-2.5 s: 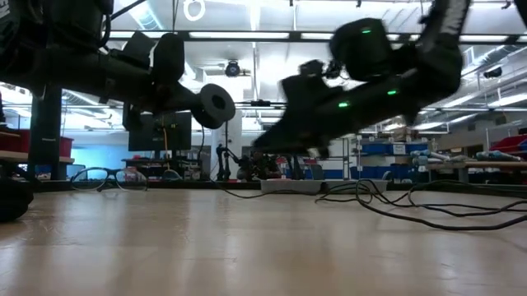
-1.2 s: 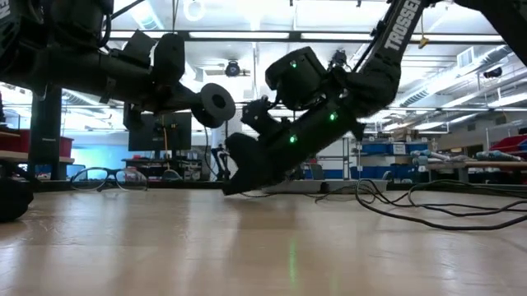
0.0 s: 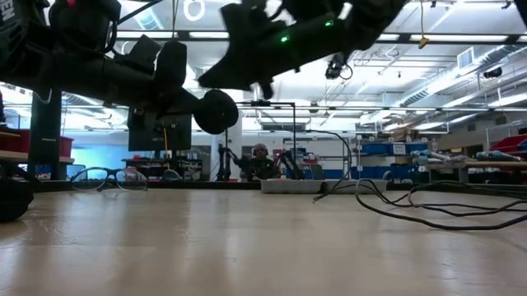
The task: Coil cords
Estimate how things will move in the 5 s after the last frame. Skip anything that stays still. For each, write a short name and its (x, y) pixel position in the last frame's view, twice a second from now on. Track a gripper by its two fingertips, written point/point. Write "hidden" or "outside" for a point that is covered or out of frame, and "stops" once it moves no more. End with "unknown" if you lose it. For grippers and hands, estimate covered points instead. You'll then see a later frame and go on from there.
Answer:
dark gray spool: (216, 112) (216, 109) (214, 111) (214, 108) (215, 105) (216, 104) stops
robot's left gripper: (206, 108)/(206, 108) (206, 103)/(206, 103) (203, 108)/(203, 108) (204, 103)/(204, 103) (205, 102)/(205, 102) (205, 101)/(205, 101) (206, 100)/(206, 100) stops
robot's right gripper: (198, 83)/(198, 83) (233, 184)/(235, 185) (289, 187)/(291, 188) (291, 125)/(292, 128) (239, 139)/(242, 142) (237, 137)/(240, 139) (237, 136)/(240, 139) (237, 136)/(240, 139) (237, 136)/(240, 139) (237, 136)/(240, 138) (238, 141)/(242, 144)

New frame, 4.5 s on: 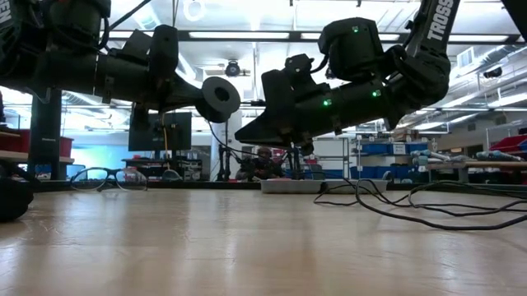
dark gray spool: (218, 99) (218, 100) (218, 101) (218, 102) (220, 109) (222, 116) (218, 111) (213, 109) (212, 109) (212, 112) (211, 116)
robot's left gripper: (207, 97)/(207, 97) (207, 97)/(207, 97) (207, 97)/(207, 97) (207, 98)/(207, 98) (205, 118)/(205, 118) (213, 114)/(213, 114) (208, 108)/(208, 108) (202, 108)/(202, 108) stops
robot's right gripper: (237, 136)/(240, 138) (238, 141)/(242, 144) (243, 160)/(246, 161) (257, 180)/(257, 180) (264, 106)/(264, 106) (204, 115)/(204, 115) (244, 181)/(246, 182) (288, 140)/(290, 142) (265, 150)/(268, 152) (268, 160)/(272, 163) (272, 160)/(272, 161)

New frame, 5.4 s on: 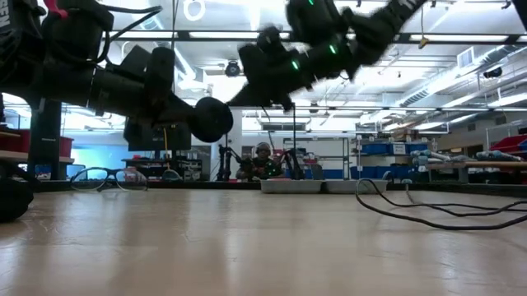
dark gray spool: (210, 119) (211, 115) (212, 111) (213, 107) (213, 104) (214, 102) (214, 101) (218, 103) (224, 132) (229, 118) (216, 112)
black cord: (409, 192) (407, 195) (404, 198) (402, 201) (402, 201) (402, 201) (402, 201) (410, 197) (398, 185) (400, 197) (399, 198)
robot's left gripper: (201, 116)/(201, 116) (204, 108)/(204, 108) (209, 100)/(209, 100) (203, 104)/(203, 104) (203, 103)/(203, 103) (204, 100)/(204, 100) (204, 100)/(204, 100) (207, 100)/(207, 100) (216, 126)/(216, 126) (220, 114)/(220, 114) (197, 106)/(197, 106)
robot's right gripper: (225, 102)/(225, 102) (199, 84)/(199, 84) (228, 167)/(228, 167) (292, 195)/(294, 195) (300, 151)/(301, 154) (248, 188)/(254, 188) (267, 199)/(268, 199) (307, 172)/(307, 172) (242, 72)/(242, 72) (202, 116)/(202, 116) (230, 160)/(231, 160)

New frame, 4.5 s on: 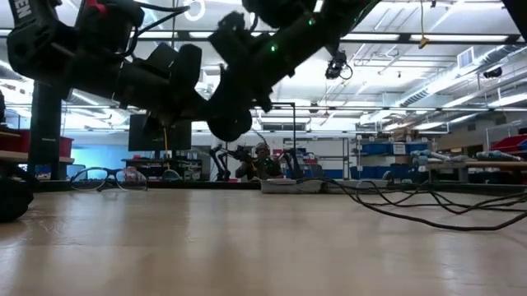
dark gray spool: (229, 118) (216, 112) (205, 105) (205, 103) (206, 100) (207, 100) (209, 119) (211, 113) (212, 110) (207, 106) (208, 101)
black cord: (400, 197) (399, 198) (398, 198) (397, 198) (397, 198) (399, 196) (402, 188) (395, 197) (391, 198) (386, 199) (387, 198)
robot's left gripper: (220, 114)/(220, 114) (197, 106)/(197, 106) (195, 105)/(195, 105) (195, 101)/(195, 101) (196, 97)/(196, 97) (197, 100)/(197, 100) (200, 117)/(200, 117) (203, 111)/(203, 111) (203, 108)/(203, 108) (197, 104)/(197, 104) (197, 102)/(197, 102)
robot's right gripper: (202, 116)/(202, 116) (230, 160)/(231, 160) (279, 159)/(282, 161) (299, 158)/(302, 163) (252, 192)/(260, 196) (277, 169)/(277, 169) (246, 68)/(246, 68) (209, 149)/(209, 149) (228, 166)/(229, 166) (277, 179)/(278, 181) (271, 150)/(273, 153)

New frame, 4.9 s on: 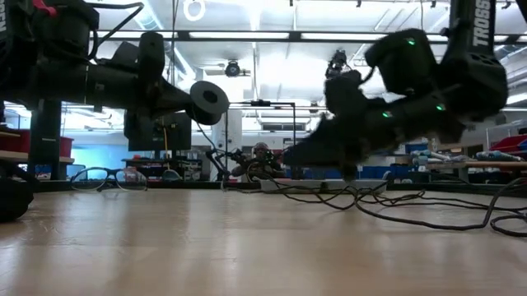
dark gray spool: (207, 103) (211, 95) (215, 88) (217, 85) (217, 86) (217, 86) (217, 111) (220, 116) (219, 116) (215, 107) (215, 107)
black cord: (387, 198) (387, 197) (387, 197) (386, 197) (385, 198) (388, 200) (413, 194) (394, 190) (379, 187) (383, 187) (375, 179)
robot's left gripper: (197, 102)/(197, 102) (197, 101)/(197, 101) (200, 88)/(200, 88) (207, 85)/(207, 85) (207, 85)/(207, 85) (207, 85)/(207, 85) (207, 108)/(207, 108) (215, 111)/(215, 111) (209, 115)/(209, 115) (205, 103)/(205, 103) (206, 105)/(206, 105)
robot's right gripper: (282, 158)/(283, 160) (242, 151)/(248, 156) (235, 147)/(242, 154) (229, 163)/(235, 167) (221, 166)/(226, 172) (230, 186)/(230, 186) (280, 129)/(281, 129) (236, 84)/(236, 84) (241, 98)/(241, 98) (278, 141)/(278, 141) (263, 94)/(263, 94)

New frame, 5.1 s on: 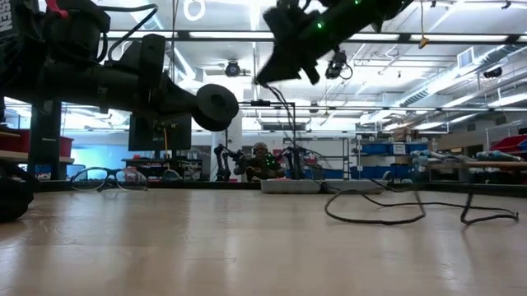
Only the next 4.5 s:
dark gray spool: (215, 107) (224, 102) (233, 97) (237, 90) (239, 85) (227, 91) (220, 95) (218, 97) (218, 98) (208, 99)
black cord: (372, 177) (367, 182) (362, 187) (361, 187) (361, 187) (360, 187) (358, 187) (358, 187) (364, 188) (373, 175)
robot's left gripper: (206, 105)/(206, 105) (214, 106)/(214, 106) (224, 94)/(224, 94) (228, 87)/(228, 87) (229, 84)/(229, 84) (216, 88)/(216, 88) (211, 94)/(211, 94) (209, 96)/(209, 96) (209, 96)/(209, 96) (198, 97)/(198, 97)
robot's right gripper: (254, 80)/(254, 80) (236, 53)/(236, 53) (220, 89)/(220, 89) (219, 98)/(219, 98) (251, 141)/(251, 141) (291, 159)/(291, 159) (289, 129)/(289, 130) (211, 107)/(217, 118) (233, 147)/(233, 147) (392, 128)/(392, 128)

